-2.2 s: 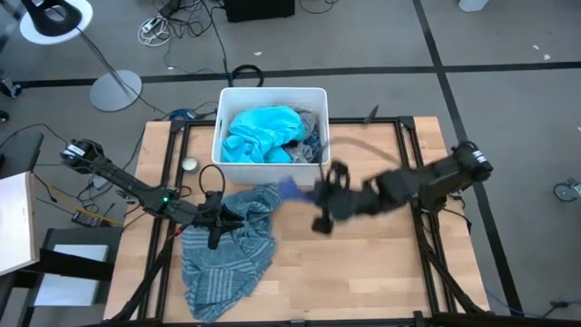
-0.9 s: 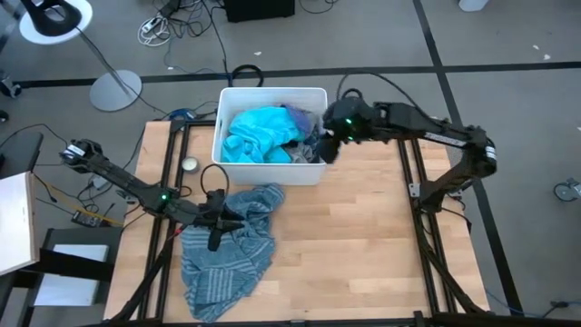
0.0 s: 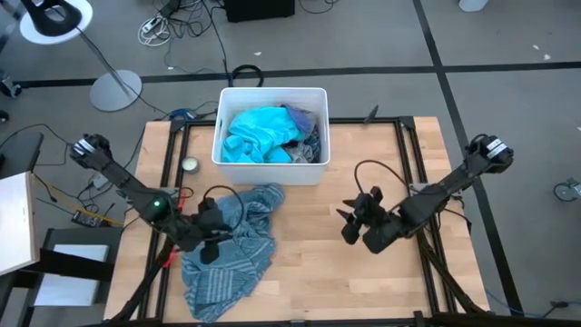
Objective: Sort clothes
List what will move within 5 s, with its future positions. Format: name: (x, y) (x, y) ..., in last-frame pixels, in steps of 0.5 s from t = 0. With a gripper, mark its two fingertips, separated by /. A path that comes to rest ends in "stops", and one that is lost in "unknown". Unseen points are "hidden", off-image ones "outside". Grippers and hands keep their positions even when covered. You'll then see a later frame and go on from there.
blue striped towel: (228, 252) (228, 252) (228, 252) (229, 252) (251, 249) (275, 237) (279, 182) (253, 105) (260, 116) (272, 136) (270, 147)
robot's left gripper: (232, 229)/(233, 236) (250, 215)/(253, 225) (250, 215)/(253, 230) (226, 230)/(229, 243) (246, 229)/(250, 238) (284, 229)/(284, 230) (281, 138)/(281, 138) (195, 4)/(195, 4) (273, 49)/(273, 49) (261, 111)/(261, 111) (290, 139)/(291, 140)
robot's right gripper: (337, 209)/(343, 201) (335, 211)/(340, 203) (333, 212)/(338, 203) (333, 210)/(338, 202) (333, 208)/(338, 200) (333, 207)/(338, 198) (333, 207)/(338, 198) (333, 205)/(338, 196) (333, 203)/(338, 194) stops

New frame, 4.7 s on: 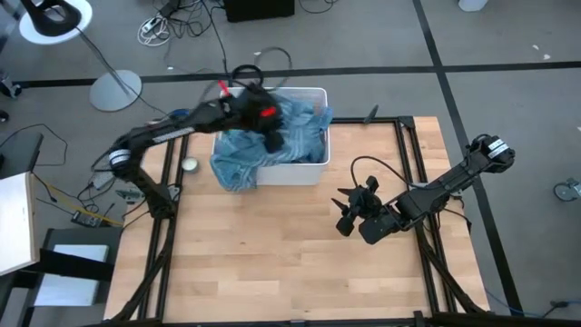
blue striped towel: (270, 143) (271, 150) (271, 144) (271, 140) (271, 141) (268, 143) (269, 140) (270, 139) (272, 137) (275, 136) (277, 132)
robot's left gripper: (280, 122)/(280, 122) (290, 143)/(291, 145) (280, 125)/(284, 132) (240, 127)/(244, 135) (246, 140)/(251, 144) (243, 143)/(249, 147) (250, 126)/(255, 131) (235, 118)/(240, 124) (224, 156)/(227, 164) (232, 153)/(233, 154) (240, 110)/(240, 111)

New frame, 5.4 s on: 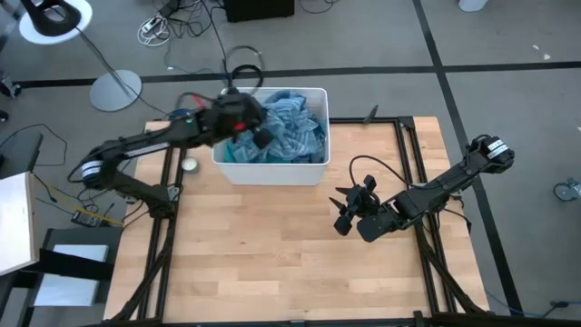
robot's left gripper: (266, 108)/(266, 108) (275, 138)/(275, 138) (271, 135)/(274, 138) (253, 130)/(256, 135) (231, 160)/(232, 167) (236, 203)/(234, 209) (237, 203)/(235, 210) (230, 198)/(228, 204) (227, 200)/(225, 206) stops
robot's right gripper: (330, 197)/(336, 189) (330, 197)/(336, 189) (330, 198)/(336, 189) (329, 207)/(333, 197) (329, 221)/(332, 210) (330, 225)/(331, 215) (329, 225)/(331, 215) (327, 218)/(330, 208) (327, 211)/(329, 201) (345, 193)/(346, 184) (354, 179)/(355, 172)

